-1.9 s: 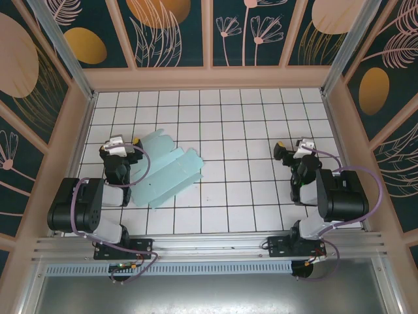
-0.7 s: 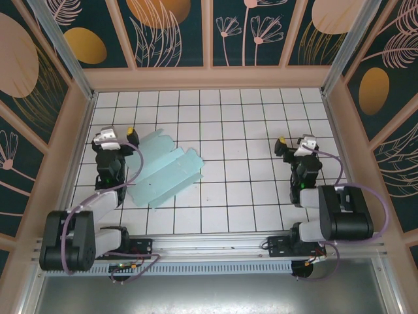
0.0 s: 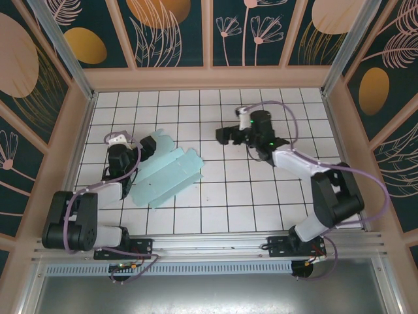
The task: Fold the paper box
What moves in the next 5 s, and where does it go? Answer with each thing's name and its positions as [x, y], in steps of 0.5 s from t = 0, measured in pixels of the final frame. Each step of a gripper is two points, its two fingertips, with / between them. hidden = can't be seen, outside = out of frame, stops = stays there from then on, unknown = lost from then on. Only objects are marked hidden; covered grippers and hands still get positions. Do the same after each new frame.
light blue paper box: [163, 169] [163, 170] [163, 170] [169, 169] [192, 167] [198, 162] [198, 161] [204, 162] stops
robot's left gripper: [134, 147]/[150, 138] [138, 150]/[154, 141] [139, 150]/[155, 141] [139, 149]/[155, 141] [141, 146]/[158, 140] [163, 131]/[179, 127] [177, 144]/[189, 141] [174, 167]/[187, 162] [181, 155]/[195, 151] [194, 160]/[199, 159] [193, 160]/[198, 159]
robot's right gripper: [218, 131]/[236, 127] [197, 149]/[204, 147] [195, 153]/[199, 152] [200, 159]/[200, 159] [227, 150]/[232, 147] [219, 150]/[234, 145] [203, 176]/[217, 174] [218, 151]/[232, 153] [226, 145]/[239, 147] [233, 155]/[243, 160] [233, 156]/[235, 157]

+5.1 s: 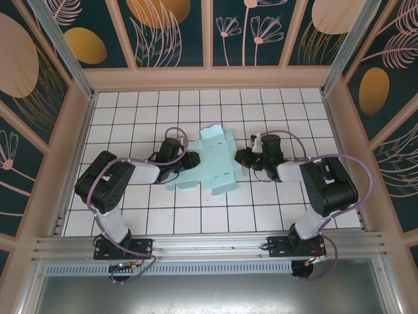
light blue paper box: [206, 162] [209, 158] [211, 153] [211, 151] [211, 151] [210, 152] [204, 152] [196, 155] [194, 158] stops
robot's left gripper: [193, 160]/[198, 159] [185, 160]/[199, 156] [177, 152]/[194, 147] [176, 155]/[194, 149] [175, 158]/[192, 152] [174, 157]/[192, 152] [173, 144]/[190, 140] [191, 109]/[207, 109] [207, 106]/[222, 109] [210, 115]/[223, 119] [209, 121]/[220, 124]
robot's right gripper: [234, 156]/[234, 156] [235, 153]/[235, 154] [238, 144]/[239, 143] [235, 145]/[236, 145] [238, 145]/[238, 145] [241, 144]/[241, 144] [229, 141]/[229, 141] [225, 141]/[225, 141] stops

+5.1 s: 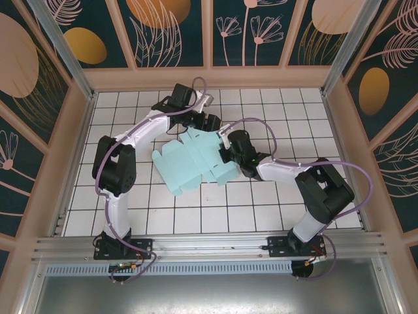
robot's left gripper: [210, 123]/[220, 126] [207, 128]/[217, 127] [210, 129]/[216, 127] [211, 128]/[216, 126] [212, 126]/[215, 125] [200, 125]/[216, 118] [162, 121]/[180, 120] [175, 139]/[189, 140] [184, 141]/[194, 142] [187, 142]/[196, 143] [195, 152]/[204, 155]
robot's right gripper: [224, 143]/[224, 143] [222, 144]/[223, 144] [223, 142]/[223, 142] [224, 140]/[224, 140] [223, 140]/[223, 140] [224, 140]/[224, 140] [230, 144]/[230, 144] [229, 145]/[229, 145] [228, 146]/[228, 146] [228, 150]/[228, 150] [227, 150]/[227, 150]

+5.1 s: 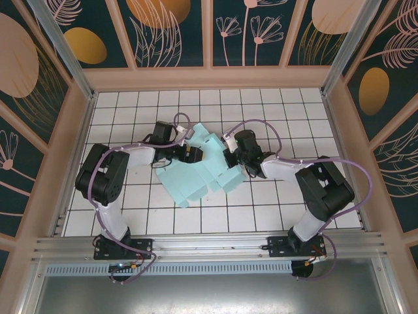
light blue paper box: [199, 166] [199, 167] [201, 166] [205, 165] [210, 165] [212, 169] [211, 170] [210, 172] [209, 174] stops
robot's left gripper: [195, 154]/[204, 156] [196, 155]/[206, 158] [174, 137]/[189, 139] [158, 135]/[175, 132] [152, 137]/[168, 130] [156, 133]/[171, 126] [171, 131]/[181, 125] [188, 136]/[194, 132] [191, 142]/[198, 141] [188, 147]/[196, 147] [192, 148]/[197, 149]

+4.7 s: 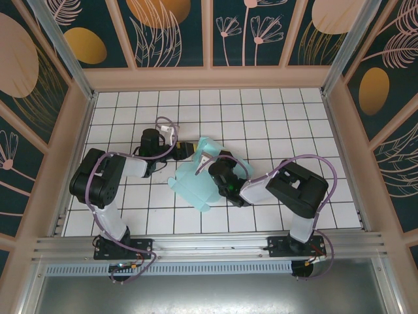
light blue paper box: [208, 175] [207, 174] [206, 173] [205, 173] [202, 172] [201, 171] [199, 169] [200, 169] [204, 166] stops
robot's left gripper: [188, 146]/[196, 147] [193, 148]/[198, 149] [193, 149]/[199, 150] [194, 144]/[201, 145] [189, 142]/[195, 143] [191, 144]/[196, 146] [189, 141]/[194, 143] [188, 144]/[194, 146] [164, 134]/[173, 134] [164, 138]/[173, 136] [169, 139]/[178, 138]
robot's right gripper: [224, 151]/[224, 151] [223, 151]/[223, 151] [221, 150]/[221, 149] [221, 149]/[221, 149] [220, 149]/[220, 149] [219, 148]/[219, 148] [218, 147]/[218, 146] [219, 146]/[219, 145] [219, 140]/[220, 140] [215, 141]/[215, 141] [215, 144]/[215, 144]

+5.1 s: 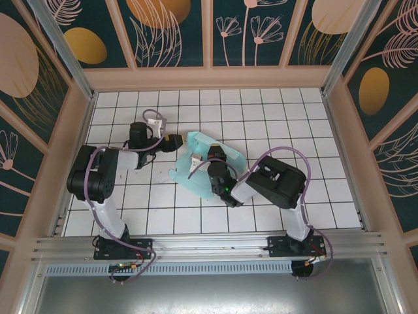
light blue paper box: [208, 166] [208, 166] [208, 166] [207, 166] [206, 165] [202, 164] [202, 164] [197, 164] [197, 165] [197, 164] [196, 161]
robot's left gripper: [173, 138]/[183, 138] [182, 141]/[189, 142] [186, 143]/[192, 145] [190, 147]/[195, 149] [189, 146]/[194, 148] [187, 145]/[193, 147] [190, 146]/[195, 147] [188, 142]/[194, 143] [189, 141]/[191, 142] stops
robot's right gripper: [215, 144]/[215, 144] [216, 145]/[216, 144] [216, 144]/[216, 144] [216, 144]/[216, 144] [215, 144]/[215, 143] [213, 142]/[213, 142] [212, 142]/[213, 142] [209, 142]/[209, 142] [209, 141]/[209, 141] [200, 146]/[206, 134] [197, 133]/[211, 121]

